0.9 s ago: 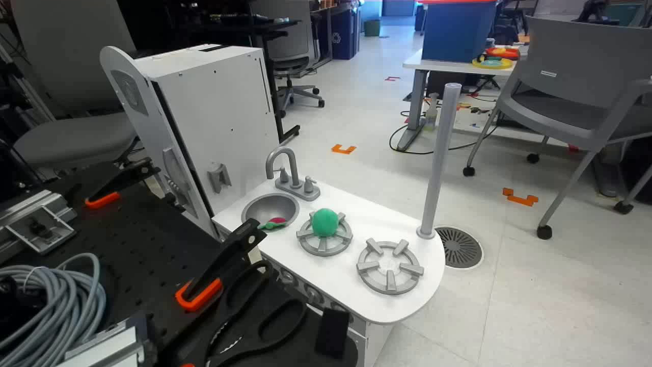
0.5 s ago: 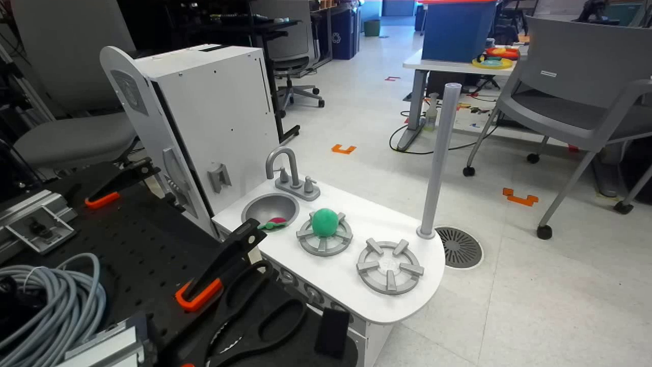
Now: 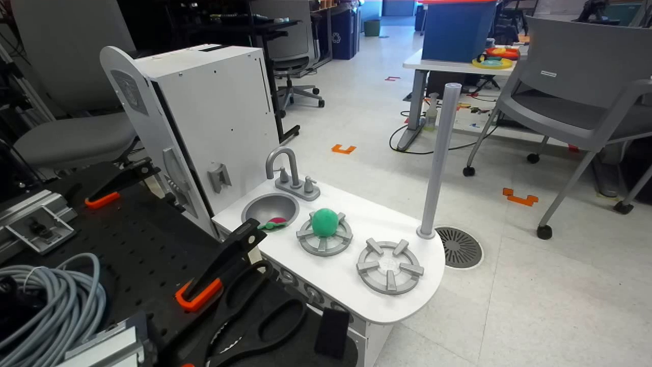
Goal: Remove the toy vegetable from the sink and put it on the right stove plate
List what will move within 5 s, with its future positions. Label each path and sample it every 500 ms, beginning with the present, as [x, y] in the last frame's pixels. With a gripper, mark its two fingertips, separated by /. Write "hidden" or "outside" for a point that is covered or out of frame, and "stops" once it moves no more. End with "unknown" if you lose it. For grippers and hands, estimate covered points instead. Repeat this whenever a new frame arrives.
gripper: outside outside/[135, 8] [241, 103]/[213, 95] [277, 167]/[247, 153] [283, 195]/[253, 182] [288, 210]/[260, 199] [286, 226]/[258, 217] [290, 234]/[269, 228] [288, 229]/[283, 228] [276, 226]/[276, 226] [267, 211]/[266, 211]

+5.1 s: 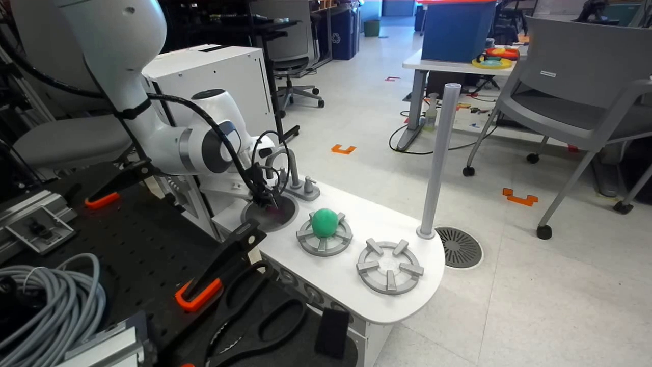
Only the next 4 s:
red plush radish with green leaves: [272, 215] [267, 185] [276, 166] [308, 176] [348, 197] [385, 218] [385, 240] [387, 251] [384, 264]
gripper: [265, 209]/[264, 209] [261, 194]/[261, 193] [264, 178]/[263, 178] [286, 139]/[285, 138] [352, 165]/[352, 164] [368, 221]/[368, 220] [369, 244]/[369, 243] [350, 265]/[350, 249] [316, 249]/[317, 222]

